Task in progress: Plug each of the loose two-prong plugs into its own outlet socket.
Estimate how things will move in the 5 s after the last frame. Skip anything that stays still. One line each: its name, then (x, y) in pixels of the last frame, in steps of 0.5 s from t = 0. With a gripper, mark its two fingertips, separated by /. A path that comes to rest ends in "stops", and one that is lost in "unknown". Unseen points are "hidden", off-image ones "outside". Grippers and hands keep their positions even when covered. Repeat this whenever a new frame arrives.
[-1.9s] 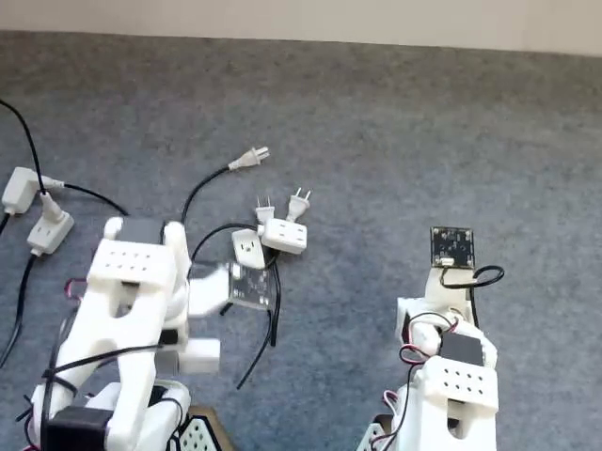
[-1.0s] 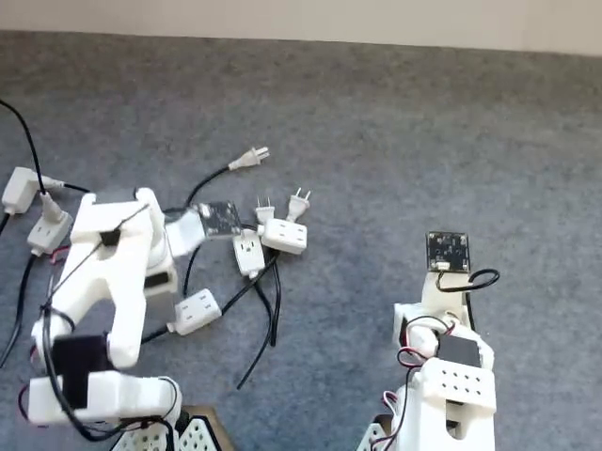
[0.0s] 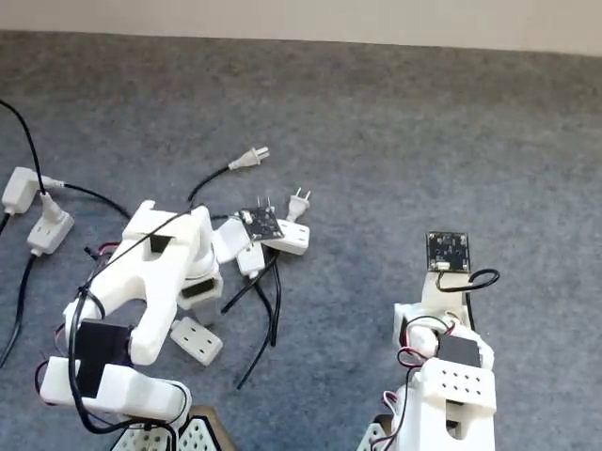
white two-prong plug with black cord: (248, 159) (248, 159) (248, 159) (248, 159) (248, 160) (248, 161) (252, 165) (264, 173) (286, 194) (336, 287) (353, 340)
left gripper: (209, 324)/(190, 295) (199, 271)/(177, 245) (188, 217)/(163, 194) (202, 193)/(176, 170) (230, 188)/(205, 165) (259, 183)/(234, 159) (267, 184)/(251, 165) (274, 185)/(262, 170) (293, 205)/(285, 190) (341, 297)/(338, 281) (350, 310)/(347, 273)
right gripper: (411, 322)/(426, 322) (411, 322)/(426, 322) (411, 322)/(426, 322) (410, 322)/(425, 322) (408, 322)/(423, 322) (407, 322)/(422, 322) (406, 322)/(421, 322) (407, 322)/(422, 322) (426, 320)/(441, 320) (499, 308)/(514, 308) (493, 303)/(508, 304)

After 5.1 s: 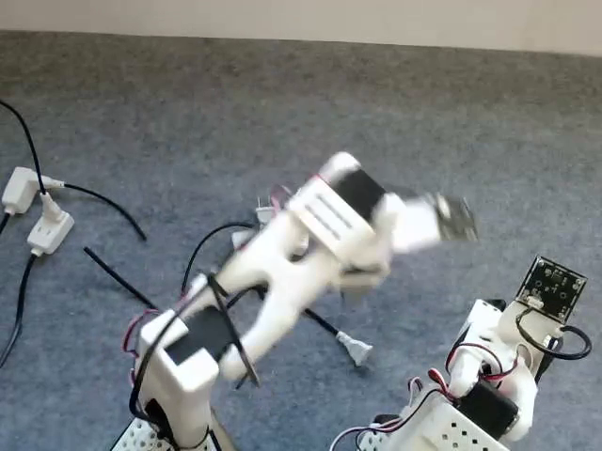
white two-prong plug with black cord: (355, 349) (355, 349) (355, 349) (355, 349) (355, 349) (355, 349) (355, 349) (355, 349) (338, 296) (310, 244) (283, 217)
left gripper: (350, 308)/(346, 267) (169, 224)/(141, 195) outside outside outside outside outside outside (43, 254)/(6, 231) (102, 257)/(52, 229) (199, 263)/(130, 225)
right gripper: (488, 303)/(503, 303) (451, 282)/(468, 282) (372, 319)/(398, 302) (336, 356)/(364, 328) (338, 362)/(366, 335) (342, 359)/(367, 336) (344, 359)/(365, 339) (347, 357)/(362, 341) (331, 304)/(345, 289) (302, 247)/(317, 235) (272, 211)/(289, 204)

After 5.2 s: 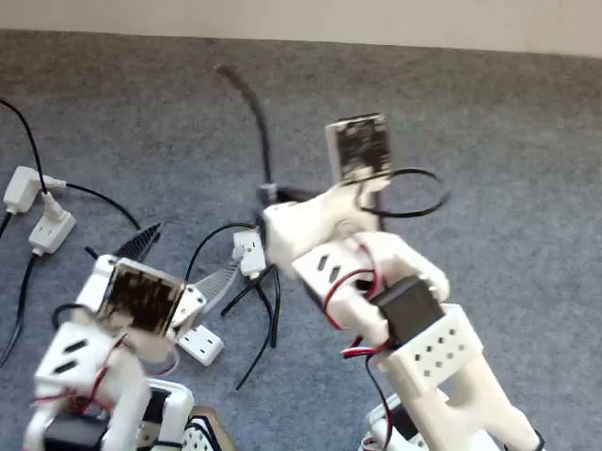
white two-prong plug with black cord: (273, 207) (260, 215) (250, 222) (265, 237) (284, 244) (284, 228) (267, 244) (281, 253) (297, 262) (314, 271) (364, 269)
left gripper: (238, 265)/(161, 224) (248, 273)/(175, 233) (257, 279)/(190, 237) (248, 261)/(182, 227) (241, 250)/(171, 223) (250, 264)/(183, 227) (252, 259)/(188, 219) (240, 262)/(176, 222) (214, 272)/(155, 233) (189, 283)/(134, 244) (168, 320)/(136, 274)
right gripper: (260, 197)/(277, 192) (247, 206)/(266, 200) (236, 213)/(257, 207) (249, 233)/(270, 224) (267, 243)/(289, 233) (267, 225)/(289, 216) (247, 238)/(270, 229) (260, 249)/(282, 239) (282, 263)/(302, 252) (304, 277)/(322, 264) (355, 274)/(373, 265)

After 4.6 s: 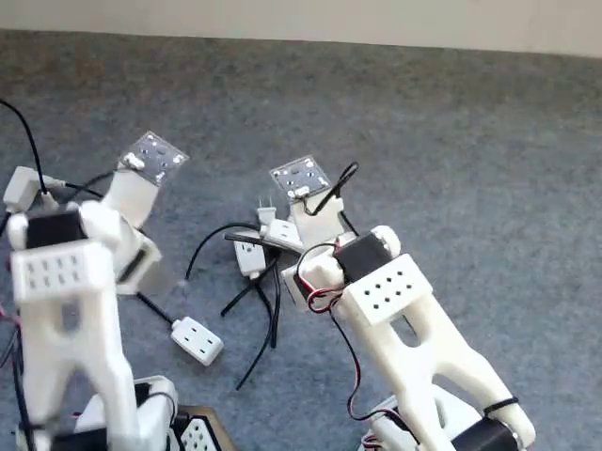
white outlet socket with black cord: (197, 340) (197, 340) (197, 340) (198, 338) (201, 332) (223, 315) (276, 283) (309, 265) stops
white two-prong plug with black cord: (317, 272) (376, 268) (416, 264) (423, 264) (422, 266) (421, 268) (421, 268) (421, 268) (409, 264) (353, 231) (326, 222)
left gripper: (183, 285)/(130, 246) (165, 329)/(138, 281) (162, 362)/(157, 310) (179, 368)/(182, 321) (192, 358)/(195, 319) (222, 338)/(223, 305) (275, 306)/(276, 273) (300, 288)/(301, 248) (224, 248)/(204, 211) (88, 240)/(59, 214) (30, 254)/(2, 231)
right gripper: (309, 280)/(325, 267) (366, 273)/(385, 264) (406, 268)/(426, 262) (413, 267)/(433, 262) (412, 269)/(432, 265) (411, 271)/(432, 266) (411, 271)/(432, 266) (411, 271)/(432, 266) (399, 267)/(419, 261) (347, 247)/(364, 233) (322, 245)/(336, 225)

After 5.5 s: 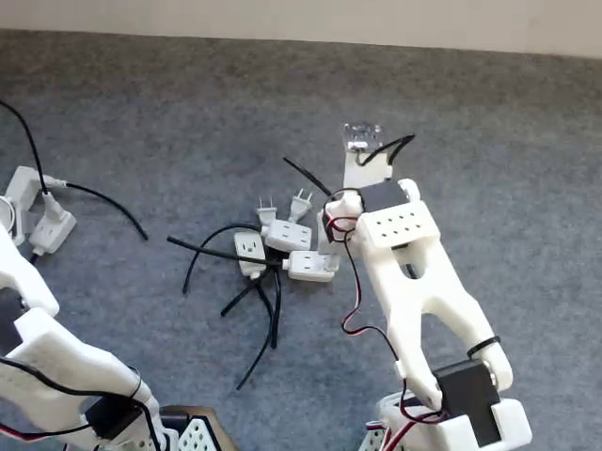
white two-prong plug with black cord: (334, 240) (334, 249) (334, 258) (332, 264) (331, 266) (331, 266) (331, 266) (331, 266) (327, 257) (323, 246) hidden
white socket with inserted plug and black cords: (51, 228) (55, 229) (59, 230) (73, 231) stops
left gripper: (32, 256)/(3, 235) (37, 259)/(5, 235) (42, 262)/(8, 236) (75, 244)/(38, 220) (130, 226)/(96, 198) (206, 270)/(197, 233) (261, 309)/(264, 264) (293, 311)/(295, 262) (303, 299)/(304, 255) (281, 272)/(278, 240) (181, 224)/(170, 198)
right gripper: (328, 263)/(341, 240) (327, 268)/(342, 246) (327, 272)/(342, 253) (324, 281)/(342, 256) (323, 255)/(352, 231) (398, 216)/(433, 201) (430, 240)/(459, 234) (408, 281)/(424, 276) (401, 290)/(412, 286) stops

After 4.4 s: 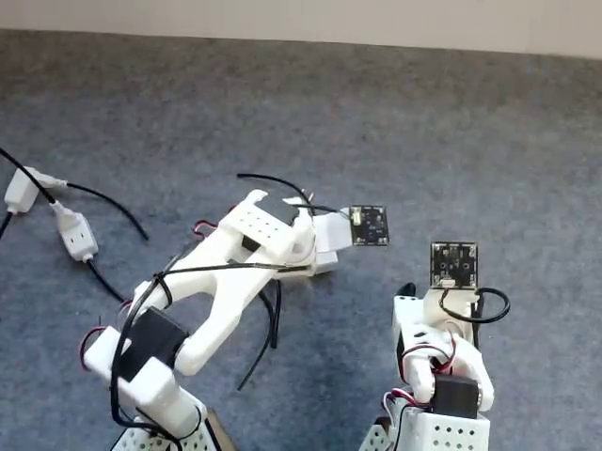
white socket with inserted plug and black cords: (76, 233) (76, 233) (76, 233) (66, 238) (52, 245) stops
white outlet socket with black cord: hidden hidden (288, 234) (288, 234) (288, 234) (288, 234) (288, 234) (300, 213) (288, 187) stops
white three-hole socket with black cord: (249, 254) (249, 254) (249, 254) (249, 254) (249, 254) (249, 254) (249, 254) (249, 254) (249, 254) (249, 254) (226, 237)
white two-prong plug with black cord: (266, 213) (266, 213) (266, 213) (266, 213) (266, 213) (266, 213) (266, 213) (276, 197) (268, 182) stops
left gripper: (301, 282)/(300, 248) (201, 234)/(191, 206) (101, 186)/(83, 164) outside outside (84, 198)/(50, 174) (248, 253)/(222, 222) (296, 244)/(276, 216) (258, 182)/(235, 160) (256, 257)/(237, 235) (242, 254)/(225, 230)

